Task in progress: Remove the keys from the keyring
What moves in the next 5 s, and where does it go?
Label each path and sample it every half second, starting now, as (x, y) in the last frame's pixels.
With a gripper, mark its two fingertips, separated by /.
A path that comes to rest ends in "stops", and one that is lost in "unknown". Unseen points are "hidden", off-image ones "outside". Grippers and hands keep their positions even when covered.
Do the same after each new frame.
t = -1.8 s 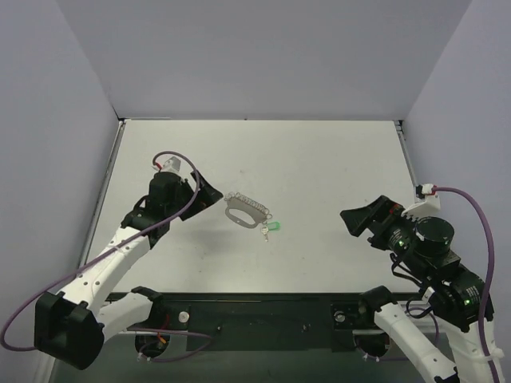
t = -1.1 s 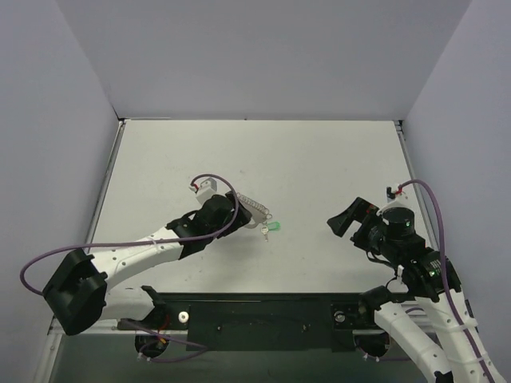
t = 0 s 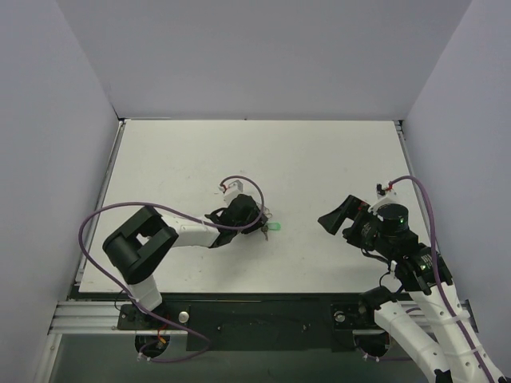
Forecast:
metal keyring holder plate with rings: (247, 211) (247, 211) (247, 210) (250, 210) (259, 212) (265, 216) (249, 213) (243, 216) (236, 226) (233, 234) (235, 233)
green key tag: (273, 227) (274, 225) (274, 224) (272, 224) (270, 220) (270, 213) (262, 212) (255, 212) (248, 225) (244, 234) (244, 228)
small silver key: (265, 233) (266, 232) (266, 231) hidden hidden (268, 216) hidden hidden hidden hidden hidden
robot's left gripper: (257, 222)/(266, 218) (261, 221)/(267, 218) (263, 220)/(265, 219) (265, 218)/(265, 218) (264, 212)/(264, 211) (259, 206)/(259, 206) (257, 205)/(257, 204) (246, 208)/(246, 208) (236, 221)/(236, 221) (238, 229)/(238, 229) (238, 224)/(238, 224)
robot's right gripper: (320, 219)/(343, 230) (319, 219)/(343, 230) (319, 219)/(343, 230) (319, 220)/(342, 230) (316, 216)/(335, 225) (321, 201)/(326, 209) (293, 210)/(296, 216) (275, 210)/(280, 216) (278, 213)/(280, 220) (263, 211)/(262, 218) (254, 219)/(252, 225)

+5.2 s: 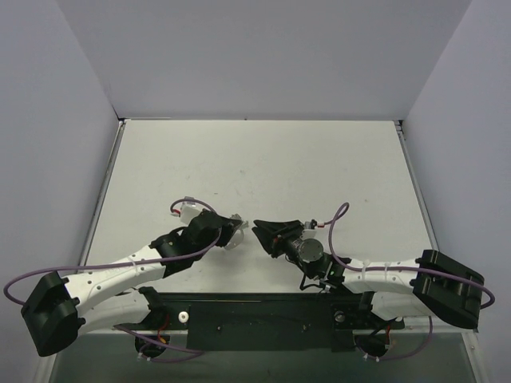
metal keyring holder plate with rings: (234, 232) (237, 230) (237, 229) (242, 226) (242, 228) (244, 228) stops
robot's right gripper: (255, 220)/(254, 226) (248, 223)/(247, 228) (246, 223)/(245, 228) (246, 216)/(245, 221) (243, 225)/(243, 229) (240, 226)/(241, 230) (243, 225)/(243, 229) (243, 221)/(244, 224) (247, 218)/(247, 221) stops

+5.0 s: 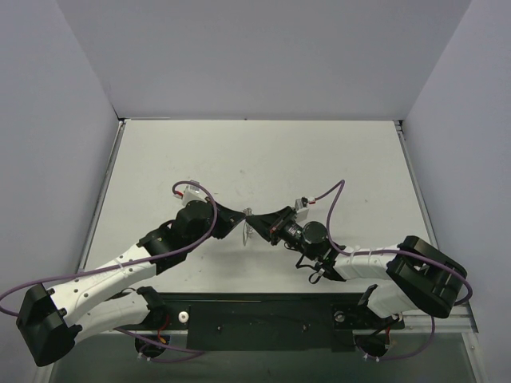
metal keyring holder plate with rings: (247, 226) (246, 224) (245, 219) (247, 218) (257, 223) (262, 229) (261, 231) (264, 235) (265, 235) (265, 234) (263, 231)
robot's left gripper: (244, 214)/(244, 214) (244, 214)/(244, 214) (243, 209)/(244, 209) (245, 207)/(245, 207) (254, 208)/(254, 208) (258, 214)/(259, 214) (259, 219)/(260, 219) stops
robot's right gripper: (247, 217)/(247, 218) (246, 217)/(246, 218) (245, 213)/(245, 214) (245, 211)/(245, 213) (253, 215)/(253, 216) (258, 223)/(259, 224) (266, 227)/(267, 227) (267, 227)/(267, 227) (264, 228)/(265, 228) (265, 231)/(267, 231) (268, 223)/(275, 224)

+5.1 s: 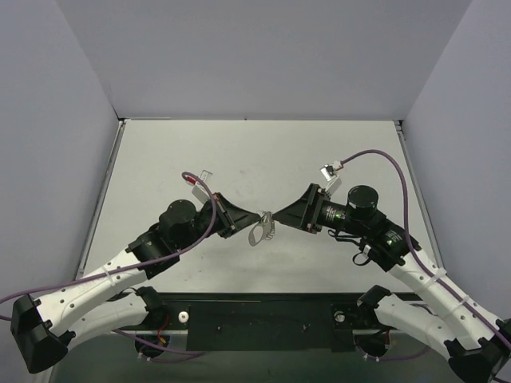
metal keyring holder plate with rings: (263, 229) (260, 226) (260, 224) (261, 225) (261, 226) (261, 227) (262, 227) (262, 227) (267, 231) (271, 230) (273, 228)
green key tag: hidden hidden hidden hidden hidden hidden hidden (268, 228) hidden hidden (279, 226)
robot's left gripper: (259, 216)/(259, 216) (257, 211)/(257, 211) (257, 210)/(257, 210) (257, 210)/(257, 210) (258, 211)/(258, 211) (259, 211)/(259, 211) (259, 211)/(259, 211) (261, 214)/(261, 214) (266, 219)/(266, 219) (269, 217)/(269, 217) (270, 216)/(270, 216)
robot's right gripper: (273, 216)/(280, 219) (269, 219)/(274, 222) (268, 213)/(273, 215) (266, 213)/(269, 214) (264, 212)/(268, 214) (262, 211)/(269, 213) (264, 210)/(268, 211) (266, 213)/(269, 214) (271, 219)/(275, 219) (273, 218)/(280, 218) (291, 211)/(297, 211)

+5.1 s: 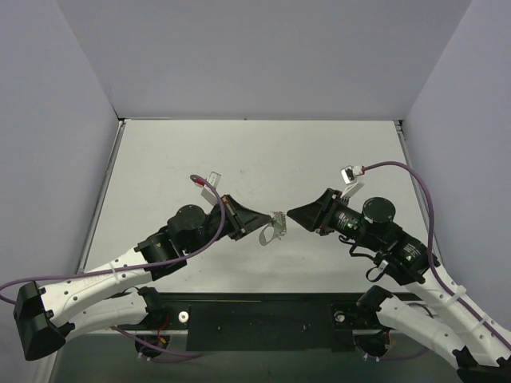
metal keyring holder plate with rings: (274, 228) (273, 228) (273, 228) (273, 227) (274, 228) (274, 231) (272, 239) (270, 252) (276, 251) (279, 240) (279, 226)
green key tag: (279, 226) hidden hidden hidden hidden (278, 232) (276, 240) (277, 257) (282, 259) hidden hidden
small silver key: hidden hidden hidden hidden hidden (273, 228) (271, 236) (272, 254) hidden hidden hidden
robot's left gripper: (270, 216)/(270, 216) (271, 215)/(271, 215) (271, 214)/(271, 214) (271, 214)/(271, 214) (272, 214)/(272, 214) (272, 214)/(272, 214) (271, 222)/(271, 222) (274, 238)/(274, 238) (278, 247)/(278, 247) (281, 240)/(281, 240) (277, 214)/(277, 214)
robot's right gripper: (287, 213)/(292, 213) (275, 218)/(278, 217) (280, 215)/(283, 214) (278, 218)/(282, 217) (278, 218)/(281, 217) (279, 217)/(280, 217) (279, 226)/(280, 225) (278, 245)/(278, 244) (279, 256)/(281, 252) (290, 251)/(298, 239) (302, 225)/(308, 221)

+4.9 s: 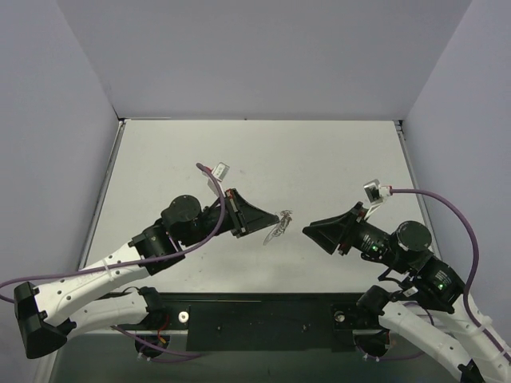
metal keyring holder plate with rings: (279, 227) (279, 225) (280, 226) (277, 220) (276, 223) (275, 236) (277, 243) (281, 239) (275, 224) (266, 215) (263, 214)
green key tag: hidden hidden hidden (281, 225) (282, 228) (289, 237) (294, 247) (291, 237) (282, 218) (271, 206) (269, 204)
small silver key: hidden hidden hidden (274, 222) (275, 225) (282, 242) (286, 248) hidden hidden hidden hidden
robot's left gripper: (278, 217)/(278, 217) (276, 208)/(276, 208) (277, 207)/(277, 207) (276, 206)/(276, 206) (275, 207)/(275, 207) (276, 219)/(276, 219) (280, 229)/(280, 229) (281, 227)/(281, 227) (271, 209)/(271, 209) (260, 197)/(260, 197) (259, 197)/(259, 197)
robot's right gripper: (303, 228)/(309, 223) (286, 218)/(293, 213) (282, 213)/(288, 208) (278, 209)/(281, 208) (279, 213)/(280, 212) (283, 224)/(285, 223) (286, 236)/(287, 235) (291, 247)/(300, 233) (309, 225)/(318, 216) (282, 216)/(290, 208) (271, 210)/(280, 200)

